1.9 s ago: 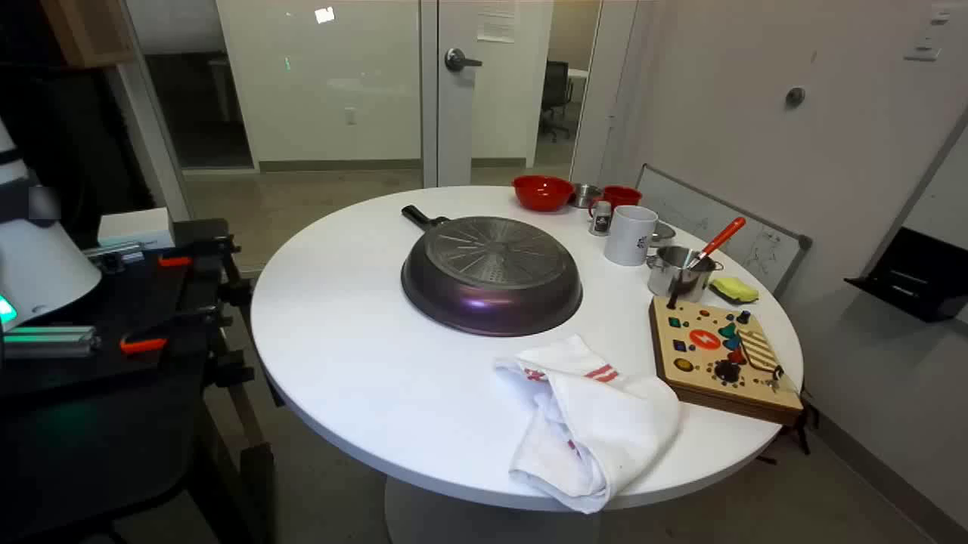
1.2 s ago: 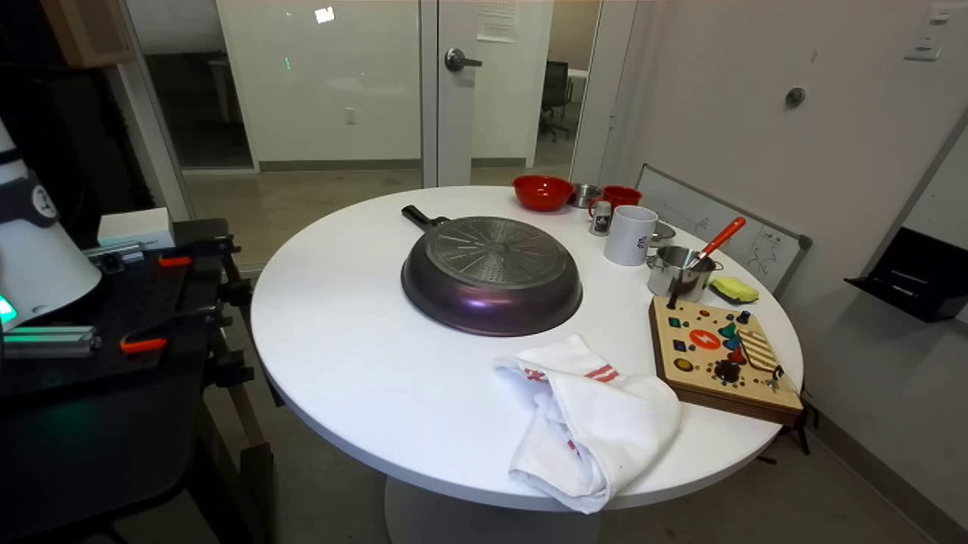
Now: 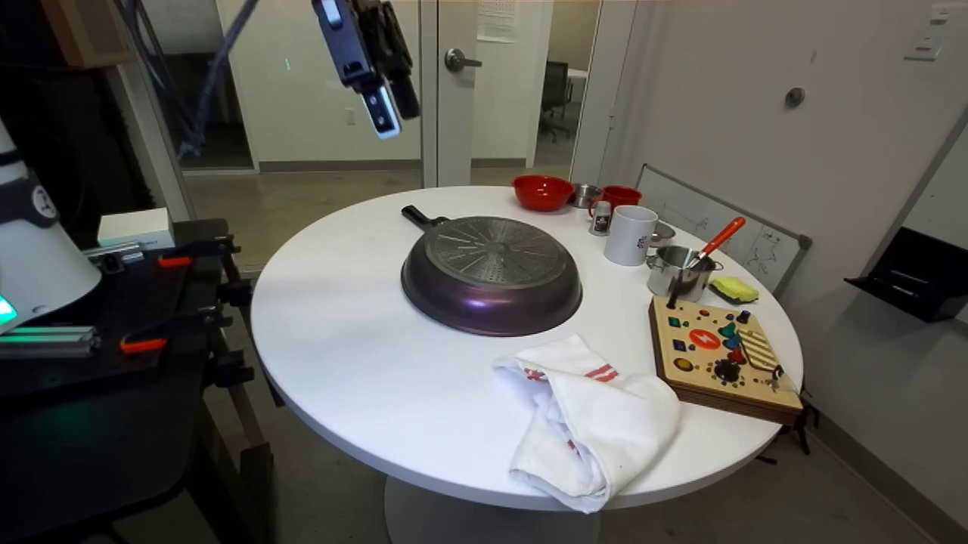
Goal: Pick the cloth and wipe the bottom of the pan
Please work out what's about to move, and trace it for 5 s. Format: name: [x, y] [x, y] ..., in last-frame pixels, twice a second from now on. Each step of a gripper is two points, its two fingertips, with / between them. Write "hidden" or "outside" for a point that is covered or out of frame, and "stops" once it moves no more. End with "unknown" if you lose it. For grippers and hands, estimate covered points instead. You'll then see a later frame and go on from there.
gripper: [394, 134]/[414, 118] [466, 231]/[476, 202] [473, 237]/[483, 207] [496, 292]/[514, 253] [566, 329]/[579, 281] [587, 436]/[603, 372] [593, 441]/[617, 368] [576, 373]/[578, 313] [544, 382]/[528, 329] [585, 359]/[555, 314] [621, 382]/[580, 339]

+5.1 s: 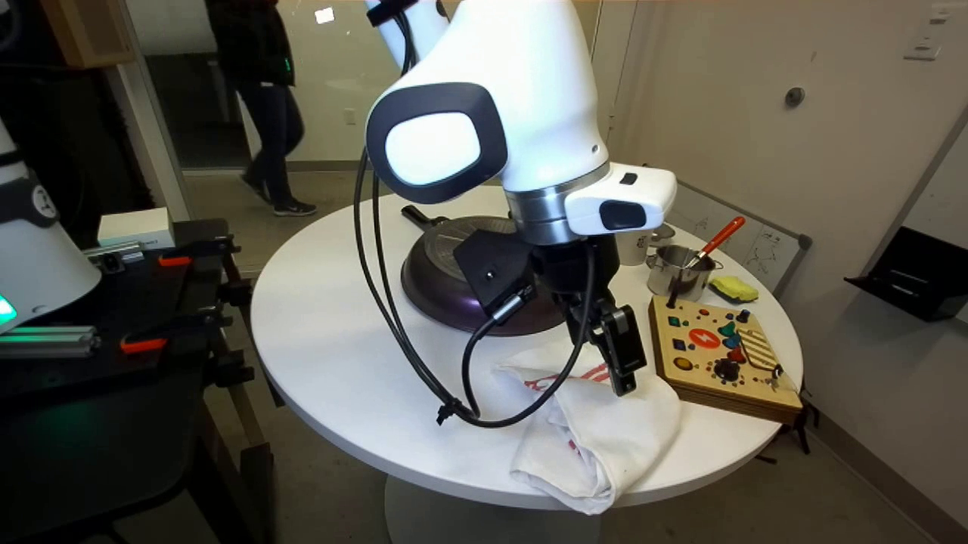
white cloth with red stripes: [591, 423] [591, 423] [591, 423] [591, 423] [589, 414] [606, 382] [630, 343] [605, 290] [587, 245] [537, 212] [486, 201]
gripper: [624, 388]/[583, 344] [591, 418]/[567, 367] [577, 425]/[561, 371] [571, 421]/[554, 367] [563, 423]/[550, 388] [559, 405]/[554, 396] [608, 361]/[606, 360] [582, 299]/[581, 298] [569, 257]/[568, 256] [528, 201]/[527, 200] [459, 196]/[458, 195]

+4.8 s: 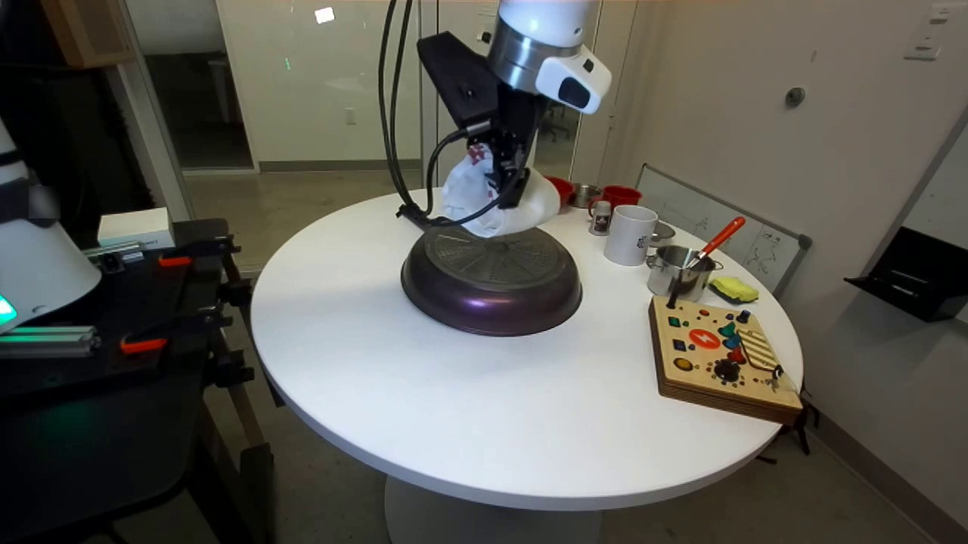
white cloth with red stripes: [501, 195] [464, 210] [456, 218] [455, 224] [457, 230] [461, 240] [492, 265] [526, 279] [543, 238] [516, 208] [511, 219]
gripper: [482, 198]/[482, 197] [442, 201]/[441, 199] [459, 223]/[459, 221] [444, 221]/[443, 219] [441, 226]/[440, 224] [446, 240]/[446, 238] [465, 257]/[464, 255] [509, 288]/[508, 286] [535, 231]/[535, 230] [490, 208]/[489, 207] [454, 221]/[453, 219]

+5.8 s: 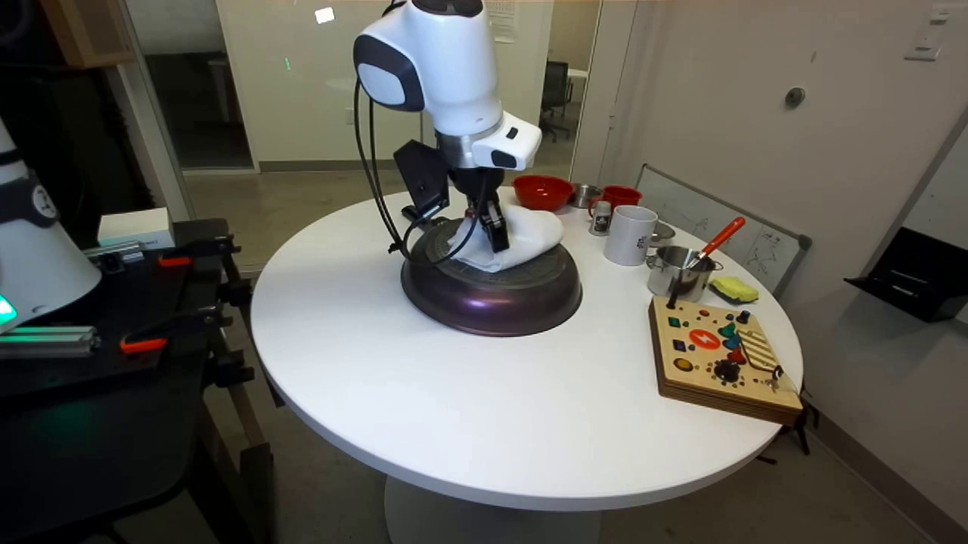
white cloth with red stripes: [504, 237] [519, 242] [534, 247] [541, 250] [532, 248] [528, 242] [532, 231] [518, 226] [510, 225] [504, 224] [511, 236]
gripper: [490, 241]/[489, 240] [527, 249]/[526, 248] [531, 254]/[531, 252] [530, 253]/[529, 252] [516, 261]/[515, 260] [507, 258]/[506, 257] [523, 234]/[523, 234] [508, 229]/[508, 228] [479, 220]/[479, 219] [485, 221]/[485, 220] [501, 246]/[501, 246]

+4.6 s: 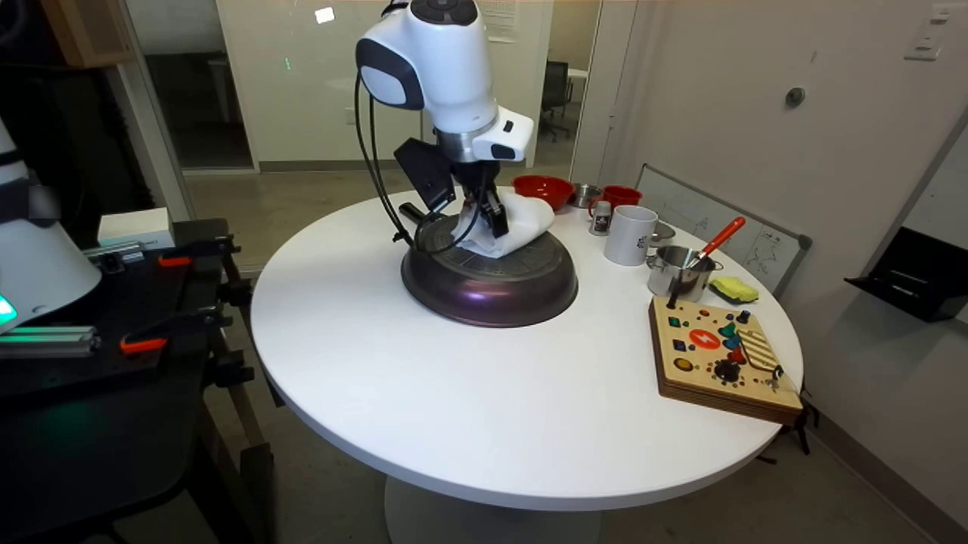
white cloth with red stripes: [502, 224] [514, 239] [525, 254] [528, 257] [498, 213] [481, 219] [487, 251] [500, 279] [481, 242] [453, 217] [472, 199]
gripper: [487, 226]/[487, 226] [505, 252]/[505, 251] [516, 271]/[516, 271] [520, 266]/[519, 266] [483, 217]/[482, 216] [458, 218]/[458, 217] [471, 257]/[471, 257] [481, 284]/[480, 283] [466, 243]/[466, 243] [432, 221]/[431, 220] [448, 212]/[448, 212]

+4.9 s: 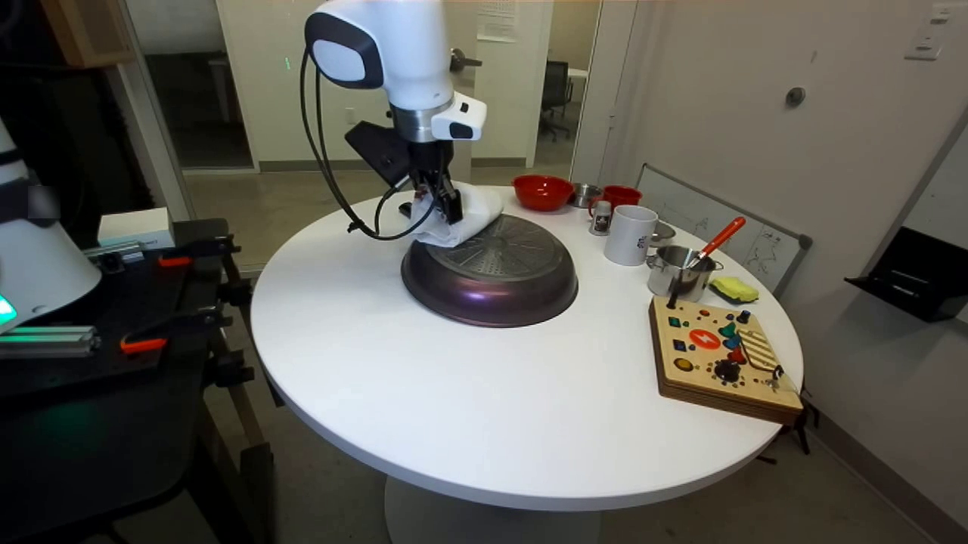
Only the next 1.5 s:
white cloth with red stripes: [455, 215] [519, 158] [590, 190] [613, 294]
gripper: [439, 218]/[439, 218] [497, 168]/[497, 168] [569, 202]/[569, 202] [587, 304]/[587, 303]

